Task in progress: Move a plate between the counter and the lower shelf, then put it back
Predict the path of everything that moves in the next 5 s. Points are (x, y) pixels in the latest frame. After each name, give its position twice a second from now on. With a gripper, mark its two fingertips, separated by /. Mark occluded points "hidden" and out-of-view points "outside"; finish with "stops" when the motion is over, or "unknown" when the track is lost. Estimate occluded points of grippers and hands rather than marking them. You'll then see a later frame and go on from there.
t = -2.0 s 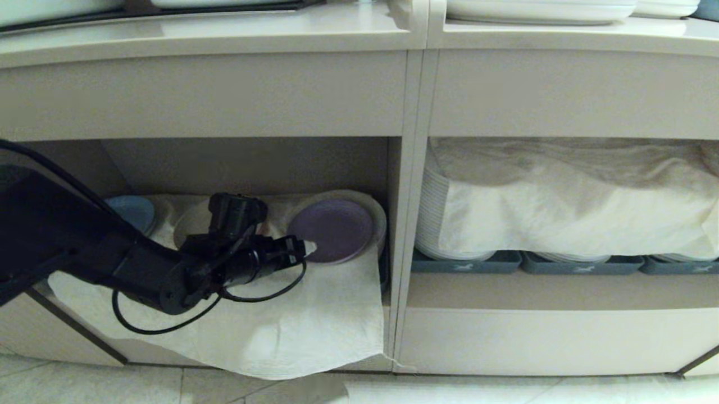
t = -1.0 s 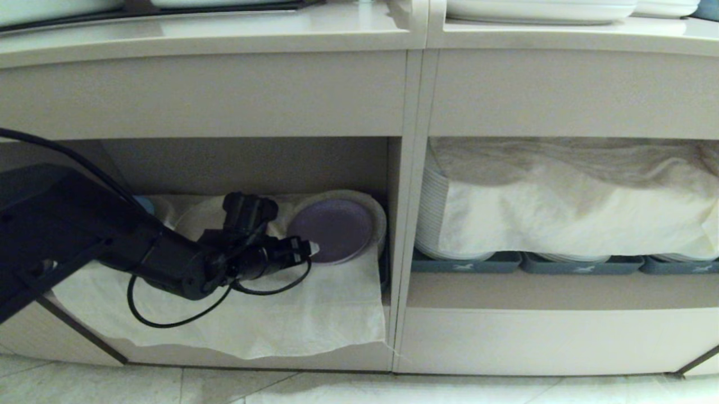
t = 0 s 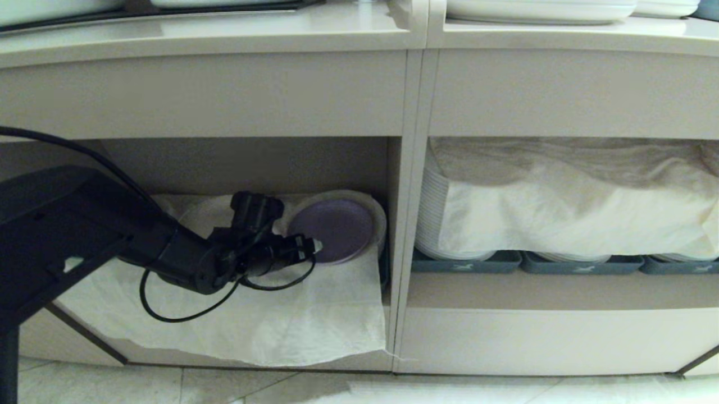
purple plate: (330, 231) (331, 232) (342, 248) (340, 248) (333, 248) (328, 249) (323, 254) (318, 256) (313, 261) (304, 273) (294, 285)
robot's left gripper: (281, 258)/(321, 245) (295, 252)/(305, 249) (299, 251)/(302, 250) (294, 250)/(296, 249) (286, 253)/(288, 252) (280, 250)/(282, 250) (275, 252)/(277, 252) (270, 256)/(272, 255) (263, 263)/(266, 262) (255, 271)/(257, 270) (240, 287)/(242, 286)

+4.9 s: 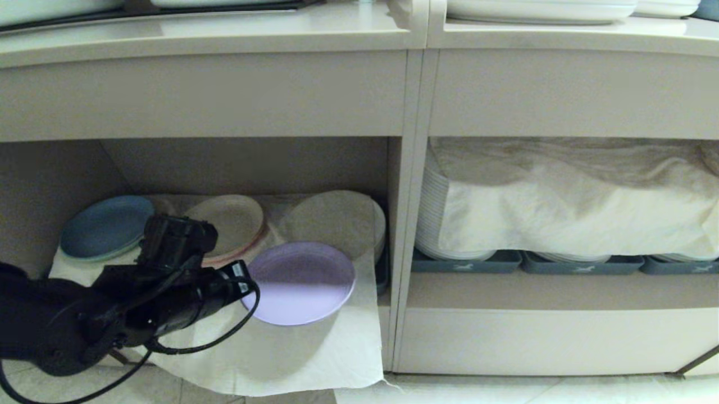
purple plate: (297, 283) (280, 302) (262, 327) (244, 346) (225, 361) (208, 376) (215, 374) (221, 374) (226, 374) stops
robot's left gripper: (242, 285)/(245, 284) (221, 303)/(224, 301) (195, 330)/(198, 328) (175, 351)/(178, 350) (150, 368)/(154, 366) (129, 382)/(132, 381) (134, 379)/(137, 378) (137, 380)/(141, 379) (144, 375)/(147, 374) (149, 376)/(152, 376) (149, 378)/(152, 377)

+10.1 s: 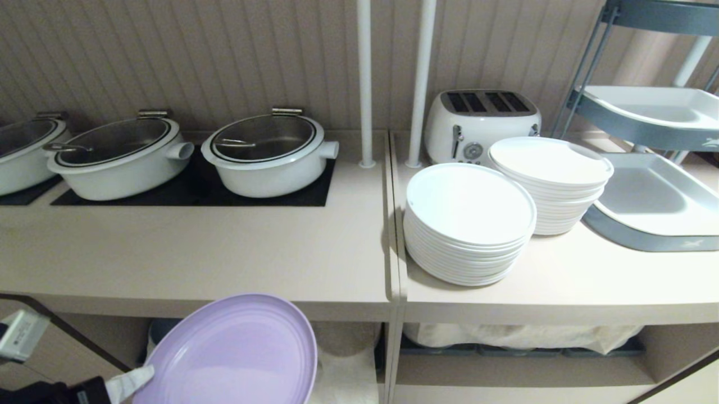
purple plate: (228, 367) (227, 368) (228, 373) (229, 376) (230, 379) (232, 382) (233, 382) (234, 382) (234, 378) (232, 370) (242, 351)
robot's left gripper: (148, 372)/(151, 370) (148, 374)/(151, 373) (148, 377)/(151, 376) (149, 382)/(152, 381) (149, 386)/(152, 385) (152, 387)/(155, 386) (154, 388)/(156, 386) (153, 387)/(157, 386) (154, 385)/(157, 384) (153, 377)/(156, 376) (166, 352)/(169, 351)

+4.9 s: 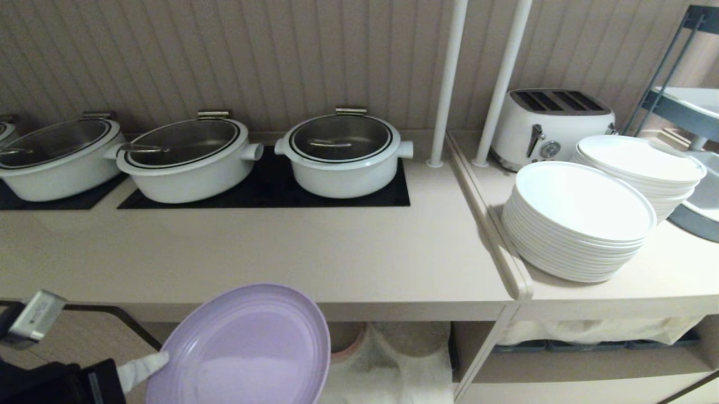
purple plate: (239, 356) (260, 319) (287, 270) (305, 251) (313, 247) (320, 247) stops
robot's left gripper: (164, 357)/(166, 356) (192, 312)/(195, 311) (230, 262)/(233, 261) (254, 248)/(256, 247) (269, 243)/(271, 242) (277, 246)/(279, 245) (282, 246)/(283, 246) (269, 249)/(291, 238) (262, 243)/(294, 226) (249, 244)/(287, 225) (233, 261)/(261, 248)

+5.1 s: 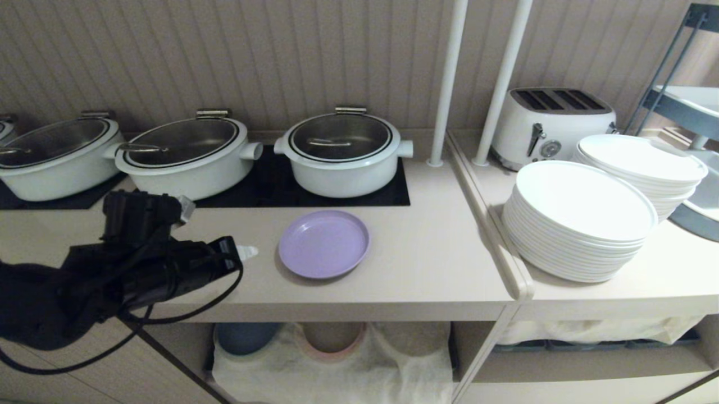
robot's left gripper: (231, 263)/(256, 251) (210, 283)/(212, 282) (171, 321)/(173, 320) (130, 378)/(132, 379) outside outside outside outside stops

